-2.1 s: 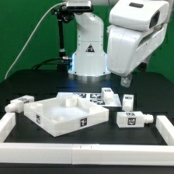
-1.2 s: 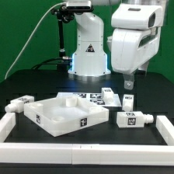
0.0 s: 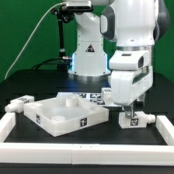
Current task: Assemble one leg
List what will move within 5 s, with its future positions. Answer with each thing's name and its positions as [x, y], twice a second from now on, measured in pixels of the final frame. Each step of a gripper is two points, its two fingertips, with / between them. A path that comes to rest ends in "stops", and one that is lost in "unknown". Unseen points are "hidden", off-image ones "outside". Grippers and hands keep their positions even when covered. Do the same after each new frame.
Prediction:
white table leg with tags: [136, 120] [138, 122] [139, 126] [139, 126] [139, 126] [137, 125] [133, 117] [122, 100] [145, 92] [155, 94] [158, 104]
gripper: [131, 117]/[139, 109] [132, 118]/[140, 111] [131, 120]/[140, 113] [135, 116]/[143, 109] [135, 125]/[144, 118] [135, 125]/[140, 120] [128, 109]/[132, 107] [116, 95]/[121, 93] [153, 90]/[159, 88] [153, 92]/[159, 91] [155, 104]/[161, 101]

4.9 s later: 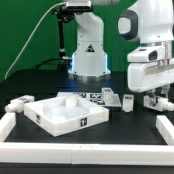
white table leg with tags: [158, 104] [156, 107] stops
white square tabletop: [66, 114] [66, 114] [66, 114] [66, 114] [66, 114] [66, 114] [66, 114] [66, 114] [74, 114] [104, 118] [123, 122]
gripper: [156, 102]/[162, 100] [152, 102]/[159, 99] [120, 76]/[134, 72] [88, 76]/[104, 72] [70, 84]/[86, 78] [38, 106]/[56, 97] [32, 121]/[51, 111] [34, 123]/[48, 116] [42, 119]/[44, 118] [66, 121]/[69, 121] [87, 125]/[89, 125]

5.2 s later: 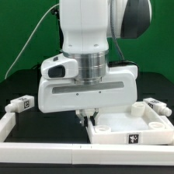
white square tabletop: [128, 123] [132, 128] [131, 132] stops
gripper: [87, 125]/[90, 125] [92, 128]/[95, 128] [91, 133]/[94, 133] [71, 112]/[98, 109] [69, 108]/[97, 104] [50, 98]/[72, 94] [51, 98]/[66, 92] [32, 94]/[36, 86] [31, 95]/[32, 87] [15, 100]/[14, 91] [22, 102]/[22, 94]

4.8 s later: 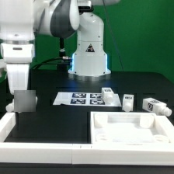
white table leg with tags: [23, 104] [24, 105] [24, 105] [29, 104] [29, 102] [45, 101] [51, 103] [58, 106] [60, 107] stops
gripper: [18, 102]/[18, 94] [23, 103]/[23, 94] [23, 107]/[23, 98] [23, 105]/[23, 100] [25, 101]/[28, 97] [36, 100]/[44, 97] [44, 100]/[54, 98] [55, 103]/[65, 102] [51, 100]/[75, 98] [53, 101]/[77, 98] [51, 104]/[75, 100]

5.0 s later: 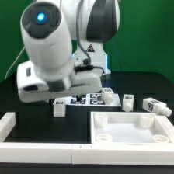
white table leg with tags: [60, 107] [60, 107] [60, 107] [60, 107] [65, 103] [82, 93] [96, 90] [144, 90] [153, 97] [159, 102] [161, 105]
gripper: [51, 104]/[75, 100] [52, 105]/[75, 102] [47, 108]/[71, 105] [48, 107]/[70, 105] [56, 105]/[66, 103] [87, 81]/[99, 81] [100, 85]/[112, 85] [134, 82]/[148, 81] [149, 80]/[163, 79] [148, 89]/[162, 88] [153, 92]/[167, 91]

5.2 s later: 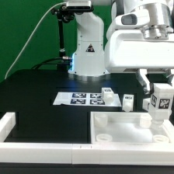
white table leg with tags: [161, 105] [163, 116] [163, 118] [163, 121] [163, 122] stops
gripper: [153, 93]/[166, 93] [156, 102]/[169, 102] [158, 107]/[171, 106] [157, 110]/[170, 109] [152, 108]/outside [157, 109]/outside [156, 113]/outside [158, 112]/[172, 113] [162, 113]/outside [159, 113]/outside [151, 112]/outside

